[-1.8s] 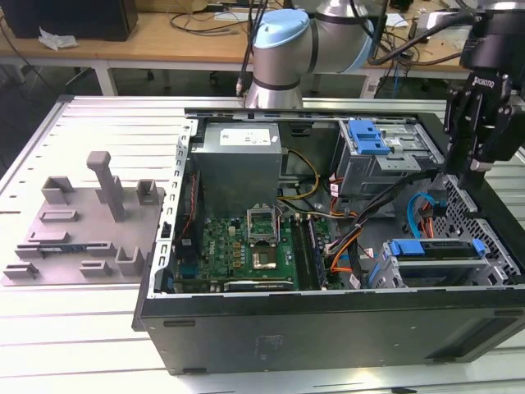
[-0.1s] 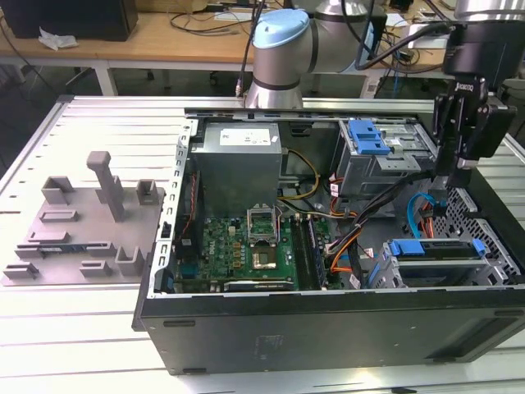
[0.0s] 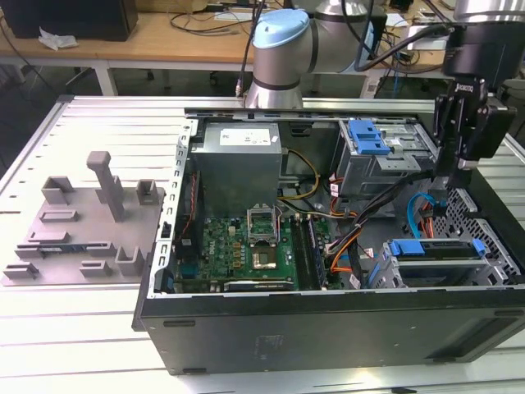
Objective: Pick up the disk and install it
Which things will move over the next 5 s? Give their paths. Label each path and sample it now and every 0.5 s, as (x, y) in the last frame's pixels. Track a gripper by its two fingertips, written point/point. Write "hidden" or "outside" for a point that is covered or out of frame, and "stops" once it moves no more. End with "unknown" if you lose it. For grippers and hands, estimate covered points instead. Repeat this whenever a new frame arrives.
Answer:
gripper: (449, 163)/(463, 173) (452, 166)/(466, 174) (454, 170)/(468, 176) (447, 169)/(460, 176) (444, 172)/(454, 178) (444, 174)/(451, 178) (442, 175)/(450, 179) stops

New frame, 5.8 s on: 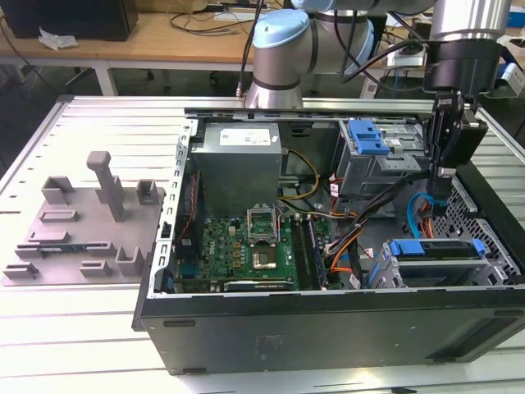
gripper: (443, 180)/(446, 182) (448, 181)/(449, 182) (448, 182)/(450, 183) (451, 188)/(453, 190) (457, 182)/(459, 184) (464, 181)/(466, 183) (465, 183)/(467, 185) (460, 182)/(462, 184) (452, 180)/(454, 182) (450, 180)/(452, 182) (457, 189)/(459, 191)

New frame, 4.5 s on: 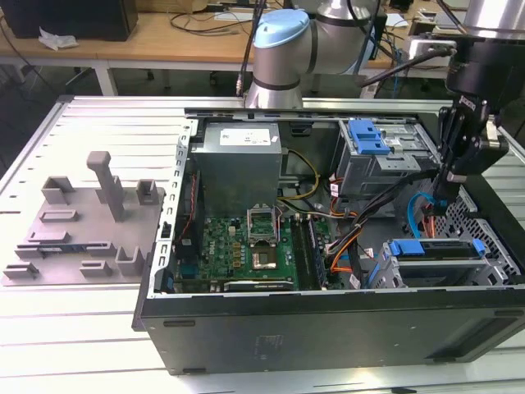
gripper: (450, 180)/(452, 182) (457, 189)/(459, 191) (460, 194)/(461, 197) (458, 193)/(460, 196) (459, 193)/(461, 196) (463, 199)/(465, 202) (462, 198)/(463, 201) (464, 200)/(466, 204) (466, 203)/(468, 207) stops

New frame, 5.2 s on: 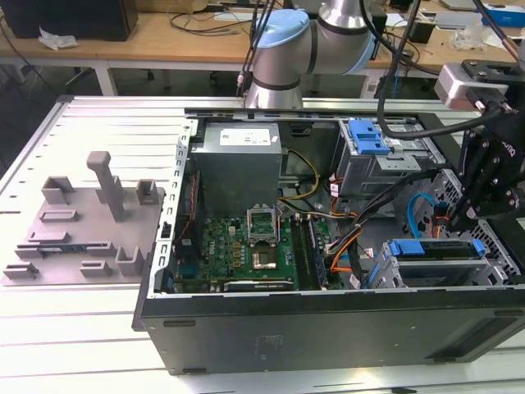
gripper: (467, 206)/(469, 209) (468, 207)/(470, 211) (468, 209)/(469, 212) (467, 209)/(469, 212) (469, 209)/(471, 213) (467, 210)/(469, 213) (467, 210)/(469, 213) (468, 210)/(470, 214) (469, 212)/(471, 216) stops

